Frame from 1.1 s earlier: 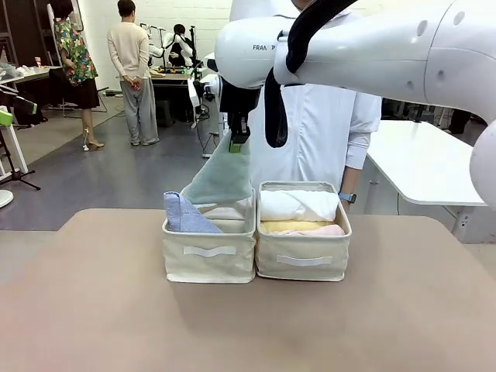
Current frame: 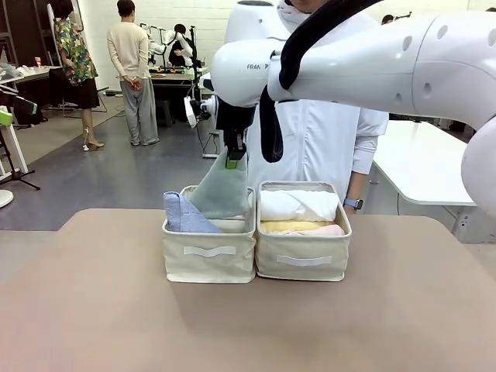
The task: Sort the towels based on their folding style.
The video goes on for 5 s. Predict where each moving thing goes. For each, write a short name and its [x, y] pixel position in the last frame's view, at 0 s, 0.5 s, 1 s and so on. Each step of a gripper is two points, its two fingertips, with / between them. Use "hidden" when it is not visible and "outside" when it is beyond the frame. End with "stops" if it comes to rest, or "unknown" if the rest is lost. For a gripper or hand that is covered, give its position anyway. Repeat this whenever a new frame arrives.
green towel: [223, 192] [225, 208] [228, 215] [229, 218] [229, 220] [229, 219] [231, 215] stops
robot's right gripper: [229, 163]/[230, 167] [228, 182]/[229, 187] [233, 194]/[235, 198] [237, 208]/[239, 211] [234, 203]/[242, 217] [233, 200]/[243, 217] [237, 188]/[248, 206] [316, 147]/[322, 173] [395, 198]/[399, 229] [388, 198]/[392, 227] [390, 198]/[394, 228]

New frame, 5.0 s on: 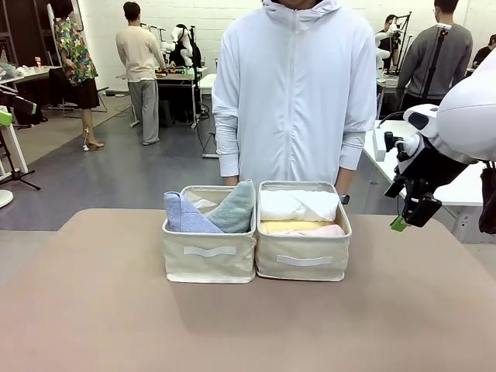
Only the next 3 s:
robot's right gripper: [390, 198]/[394, 228] [431, 161]/[444, 189] outside outside outside stops

